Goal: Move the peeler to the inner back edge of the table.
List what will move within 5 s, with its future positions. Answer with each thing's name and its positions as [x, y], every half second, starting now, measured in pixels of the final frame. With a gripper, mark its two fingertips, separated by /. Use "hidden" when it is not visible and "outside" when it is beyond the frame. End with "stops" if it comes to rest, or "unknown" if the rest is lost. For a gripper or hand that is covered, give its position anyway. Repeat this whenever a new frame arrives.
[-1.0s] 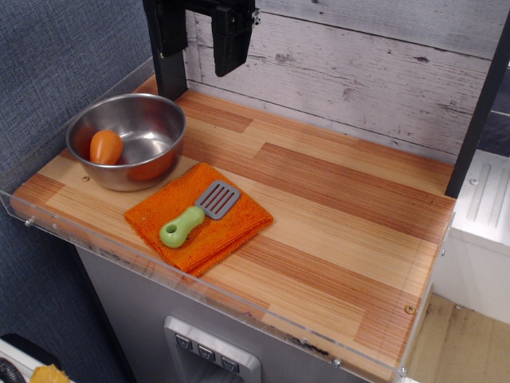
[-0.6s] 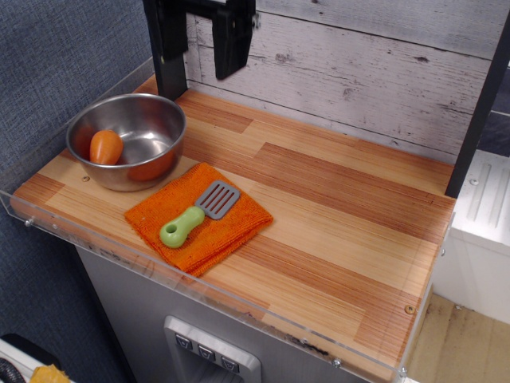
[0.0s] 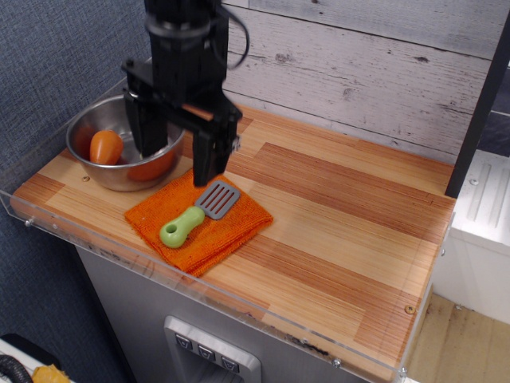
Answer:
spatula with green handle: [200, 213] [200, 213] [200, 213] [201, 206] [204, 173] [207, 139] [291, 109] [349, 139] [370, 167] [367, 183] [367, 186]
black robot gripper: [151, 154]/[202, 185] [147, 189]/[195, 222] [149, 211]/[194, 242] [152, 222]/[194, 249] [162, 191]/[198, 212] [171, 159]/[202, 174] [256, 134]/[289, 149] [316, 166]/[349, 179] [336, 191]/[367, 206] [330, 191]/[378, 214] [278, 101]/[347, 120]

